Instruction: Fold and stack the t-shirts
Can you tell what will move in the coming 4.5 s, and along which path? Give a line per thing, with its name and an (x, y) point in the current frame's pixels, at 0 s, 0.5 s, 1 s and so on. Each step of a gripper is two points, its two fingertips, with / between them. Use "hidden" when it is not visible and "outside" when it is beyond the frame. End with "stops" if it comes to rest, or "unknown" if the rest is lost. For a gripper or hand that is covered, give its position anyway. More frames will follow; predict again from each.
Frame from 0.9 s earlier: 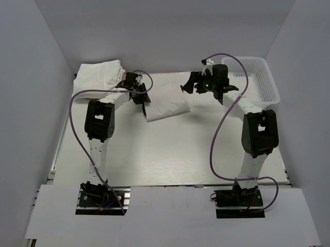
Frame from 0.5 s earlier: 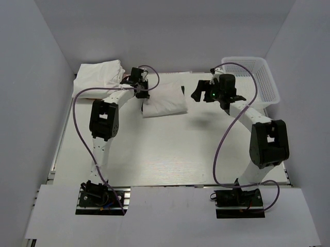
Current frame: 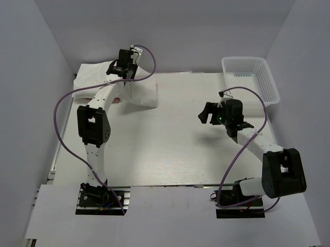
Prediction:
folded white t-shirt: (138, 88) (123, 80) (113, 71) (107, 69) (103, 72) (101, 76) (101, 77) stops
robot's left gripper: (128, 75)/(129, 76) (111, 62)/(113, 63) (104, 51)/(105, 52) (93, 51)/(95, 52) (84, 60)/(85, 60) (72, 64)/(87, 65) (76, 65)/(94, 65) (103, 76)/(117, 75) (106, 72)/(120, 71) (102, 95)/(117, 91)
robot's right gripper: (199, 115)/(213, 115) (199, 119)/(213, 119) (199, 121)/(213, 121) (198, 121)/(211, 122) (197, 119)/(210, 121) (196, 118)/(209, 120) (196, 118)/(209, 119) (196, 121)/(209, 122) (195, 123)/(207, 124) (201, 119)/(215, 120)

